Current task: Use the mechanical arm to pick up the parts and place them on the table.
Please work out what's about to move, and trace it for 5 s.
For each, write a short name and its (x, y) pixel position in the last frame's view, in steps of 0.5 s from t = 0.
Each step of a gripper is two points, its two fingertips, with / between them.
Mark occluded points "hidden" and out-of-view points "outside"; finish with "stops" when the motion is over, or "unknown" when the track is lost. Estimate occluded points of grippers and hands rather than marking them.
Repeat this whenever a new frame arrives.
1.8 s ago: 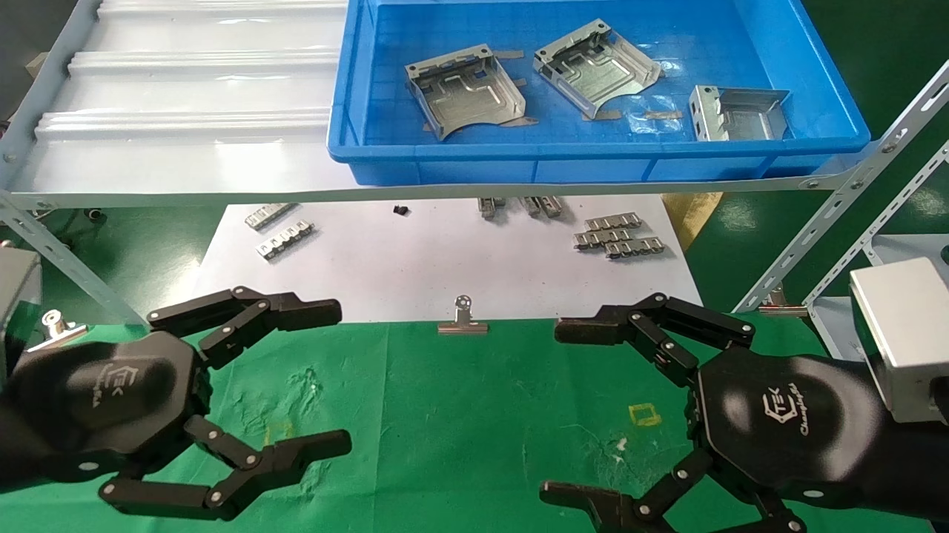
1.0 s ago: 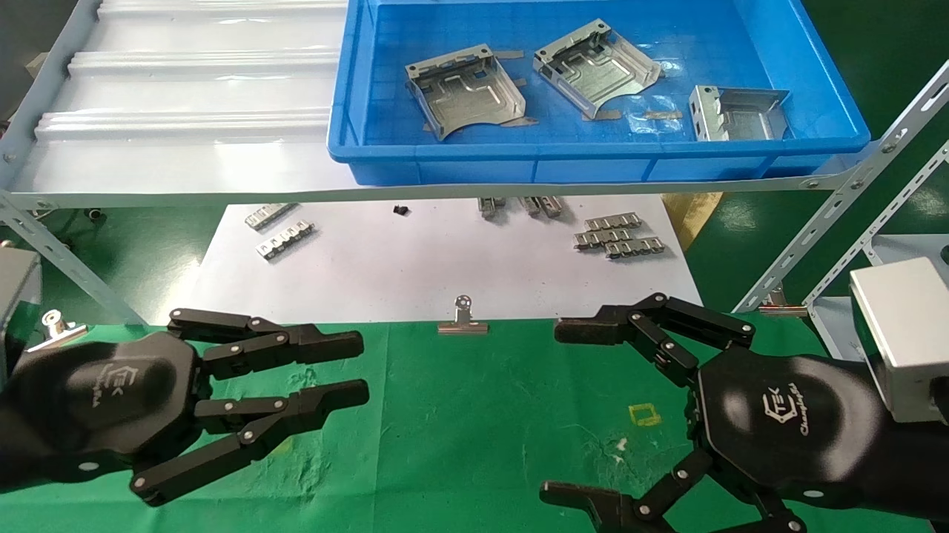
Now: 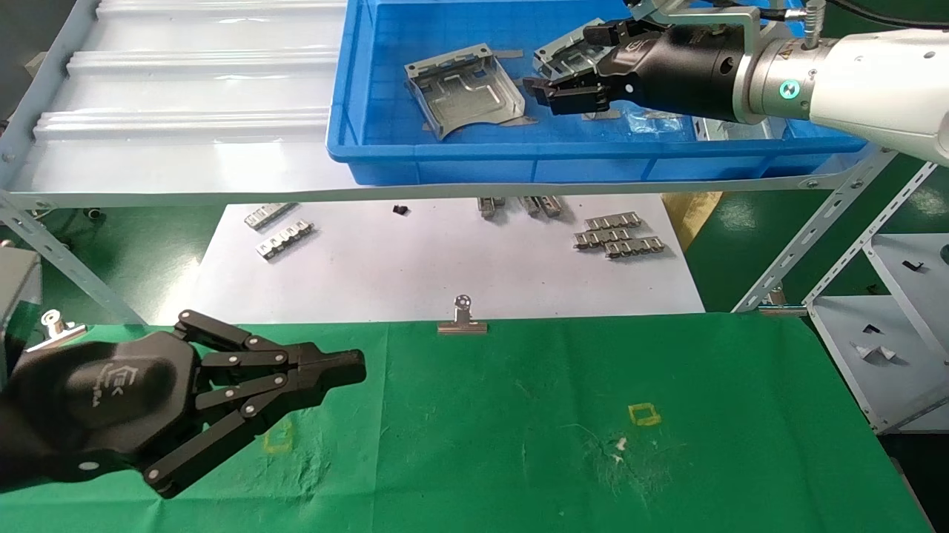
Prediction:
stamped metal bracket: (596, 68) (596, 68) (598, 67) (609, 65) (615, 64) (615, 64) (612, 56) (607, 45) (602, 33) (581, 0) (603, 127)
stamped metal bracket: (466, 92) (469, 83) (479, 79) (491, 77) stops
robot's left gripper: (379, 404)/(379, 397) (379, 404)/(379, 397) (378, 415)/(379, 387) (371, 444)/(372, 363) (355, 475)/(359, 342) (349, 483)/(354, 336) stops
robot's right gripper: (526, 106)/(570, 66) (529, 98)/(569, 64) (542, 92)/(566, 73) (565, 74)/(573, 67) (579, 64)/(581, 62) (584, 68)/(590, 64) (579, 89)/(594, 76) (575, 99)/(584, 91) (572, 71)/(574, 68) (576, 52)/(578, 49) (634, 150)/(634, 145)

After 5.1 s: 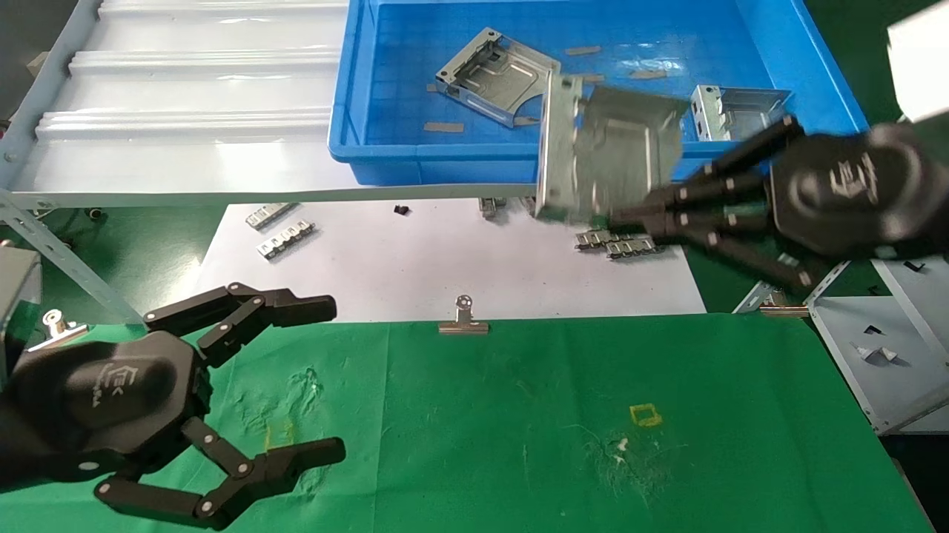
stamped metal bracket: (608, 152) (638, 412) (635, 438) (645, 418) (649, 407) stops
robot's right gripper: (633, 199)/(633, 195) (656, 463)/(655, 458) (678, 507)/(676, 502) (677, 473)/(676, 469) (672, 468)/(671, 465) (678, 460)/(676, 452) (663, 447)/(660, 418) (660, 457)/(654, 397) (615, 462)/(614, 387) (576, 458)/(579, 374) (558, 462)/(564, 363)

